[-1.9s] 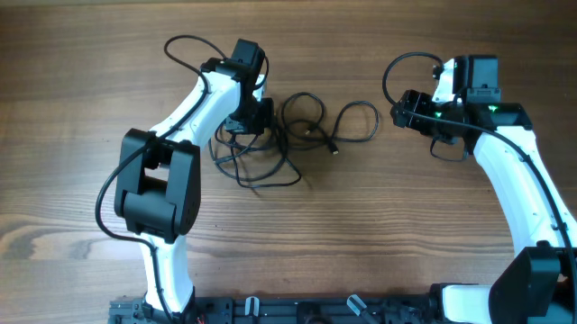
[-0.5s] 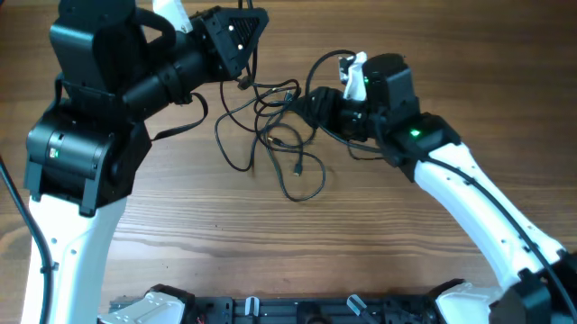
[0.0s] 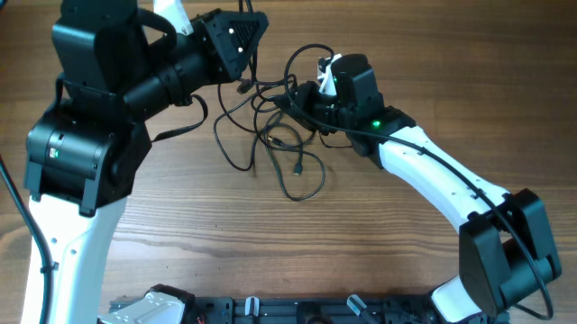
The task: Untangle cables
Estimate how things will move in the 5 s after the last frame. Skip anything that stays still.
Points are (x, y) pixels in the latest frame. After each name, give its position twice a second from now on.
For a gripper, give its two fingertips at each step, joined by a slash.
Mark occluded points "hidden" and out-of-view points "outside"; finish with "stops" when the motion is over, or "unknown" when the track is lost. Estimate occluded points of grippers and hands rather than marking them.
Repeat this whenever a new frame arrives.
thick black cable: (251, 110) (251, 110) (267, 91) (262, 100) (243, 130) (251, 141) (254, 159) (252, 159) (270, 158) (274, 159) (271, 147)
black cable with silver USB plug: (290, 153) (292, 152) (313, 143) (323, 136) (320, 135) (322, 133) (320, 134) (317, 135) (335, 129) (340, 128) (341, 125)
thin black cable with small plugs: (274, 121) (276, 121) (296, 114) (304, 109) (300, 109) (303, 112) (303, 112) (301, 112) (320, 105) (327, 103) (327, 100)
robot's left gripper: (264, 19)/(264, 19) (267, 22)/(268, 22) (259, 10)/(260, 10) outside (236, 35)/(236, 35) (232, 112)/(258, 107) (236, 123)/(252, 118) (225, 111)/(241, 101) (280, 118)/(301, 116) (284, 130)/(304, 135) (293, 142)/(293, 142)
robot's right gripper: (277, 101)/(283, 106) (286, 103)/(286, 103) (350, 121)/(350, 121) (360, 129)/(361, 129) (341, 125)/(363, 132) (339, 117)/(366, 124) (293, 133)/(321, 130) (267, 148)/(273, 147) (308, 111)/(309, 111) (316, 107)/(316, 107) (316, 108)/(316, 108)

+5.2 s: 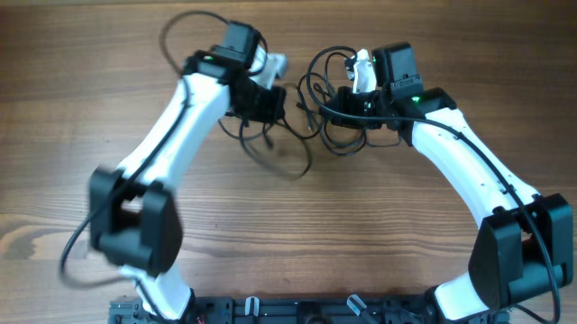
thick black cable: (269, 140) (231, 135) (241, 180) (241, 180) (240, 179) (242, 173) (294, 142) (417, 56) hidden hidden hidden
black cable with silver USB plug: (341, 122) (332, 126) (330, 126) (329, 126) (328, 126) (328, 126) (331, 125) (337, 124) stops
thin black cable with small plugs: (326, 97) (312, 108) (312, 106) (315, 102) (316, 101) (316, 101) (318, 101) (323, 101) stops
robot's left gripper: (284, 118)/(284, 118) (257, 71)/(257, 71) (212, 112)/(255, 90) (149, 109)/(184, 76) stops
robot's right gripper: (322, 111)/(322, 111) (312, 112)/(345, 118) (288, 122)/(321, 119) (248, 179)/(276, 184) (245, 183)/(266, 186) (254, 177)/(255, 177) (302, 122)/(303, 122) (449, 30)/(450, 30) (559, 5)/(560, 5) (533, 49)/(535, 50) (526, 14)/(561, 44)

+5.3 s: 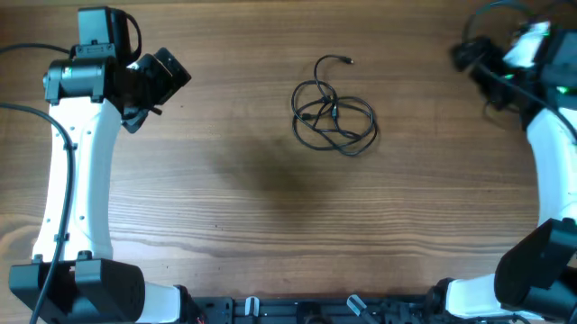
black cable with silver USB plug: (337, 124) (337, 124) (337, 124) (350, 100) (351, 79) (350, 74) (359, 74) (372, 105) (376, 103) (373, 95) (370, 107)
thin black cable with small plugs: (323, 101) (323, 101) (323, 101) (336, 122) (330, 127) (325, 124) (317, 118) (280, 119) (262, 127) (268, 131) (271, 131)
robot's left gripper: (148, 111)/(184, 77) (157, 109)/(195, 78) (157, 108)/(195, 77) (157, 108)/(195, 77) (191, 108)/(230, 84) (299, 127)/(326, 124) (317, 128)/(317, 128) (238, 94)/(239, 94) (167, 104)/(167, 104) (231, 117)/(269, 108) (308, 143)/(328, 137)
robot's right gripper: (447, 52)/(475, 78) (347, 136)/(373, 121) (340, 138)/(351, 130) (355, 83)/(355, 83) (356, 55)/(356, 55) (355, 53)/(355, 53) (354, 54)/(354, 54) (398, 78)/(398, 78) (396, 108)/(396, 108) (371, 97)/(371, 97) (371, 97)/(371, 97)

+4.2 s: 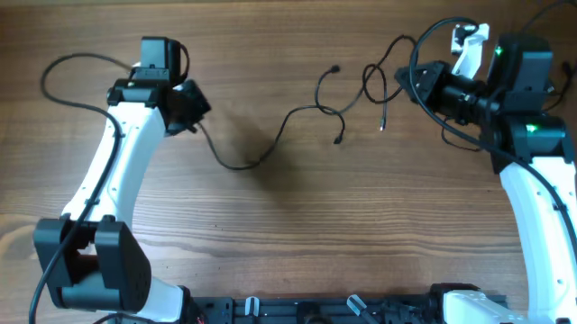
black cable with silver USB plug: (374, 88) (372, 100) (369, 112) (368, 120) (360, 107) (349, 111) (347, 117) (343, 105) (353, 128) (350, 121) (343, 124)
thin black cable with small plugs: (266, 131) (269, 131) (272, 131) (278, 130) (288, 124) (282, 122) (284, 123) (286, 116) (288, 101) (298, 101) (298, 101)
robot's left gripper: (194, 114)/(195, 113) (275, 115)/(306, 114) (322, 145)/(334, 141) (324, 138)/(325, 138) (333, 98)/(333, 98) (314, 78)/(314, 77) (321, 79)/(321, 79) (294, 99)/(294, 99) (319, 108)/(319, 108) (314, 94)/(314, 94) (307, 78)/(308, 77)
robot's right gripper: (396, 75)/(397, 76) (371, 97)/(371, 97) (371, 97)/(371, 97) (373, 96)/(373, 97) (361, 95)/(388, 108) (348, 119)/(370, 106) (337, 118)/(343, 114) (358, 76)/(359, 76) (312, 56)/(334, 75) (334, 64)/(347, 70) (312, 119)/(314, 110)

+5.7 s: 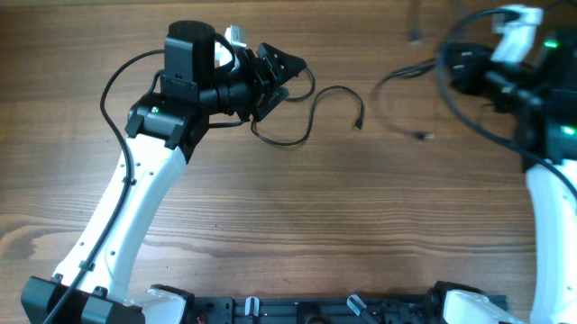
black cable with silver USB plug: (410, 86) (554, 131) (546, 128) (544, 139) (543, 144) stops
thin black cable with small plugs: (304, 104) (304, 104) (304, 104) (304, 104) (304, 104) (304, 104) (288, 127) (277, 140) (276, 142) (280, 131) (309, 116)
robot's left gripper: (288, 90)/(304, 64) (286, 93)/(303, 67) (285, 94)/(302, 68) (257, 110)/(286, 89) (151, 123)/(174, 92) (148, 130)/(172, 97) stops
robot's right gripper: (439, 48)/(439, 48) outside outside (505, 55)/(511, 88) (266, 134)/(297, 127) (245, 149)/(267, 133) (228, 181)/(241, 177) (237, 170)/(239, 170) (250, 180)/(265, 160) (252, 210)/(249, 184) (256, 154)/(256, 154)

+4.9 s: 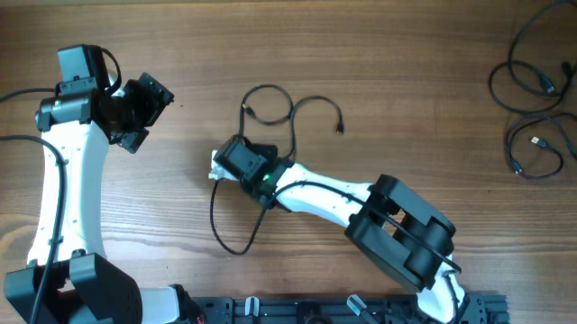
thin black cable with small plugs: (283, 122) (413, 91) (506, 85) (544, 118) (559, 131) hidden (559, 131) stops
robot's left gripper: (148, 130)/(172, 97) (148, 130)/(172, 97) (148, 130)/(172, 97) (148, 130)/(172, 96) (147, 111)/(173, 80) (118, 103)/(160, 80) (122, 109)/(163, 85) stops
robot's right gripper: (255, 159)/(255, 156) (303, 69)/(303, 69) outside outside outside (383, 91)/(440, 75) (399, 127)/(460, 121) (427, 112)/(484, 109) (418, 159)/(464, 157) (413, 165)/(455, 164) (413, 165)/(455, 164)

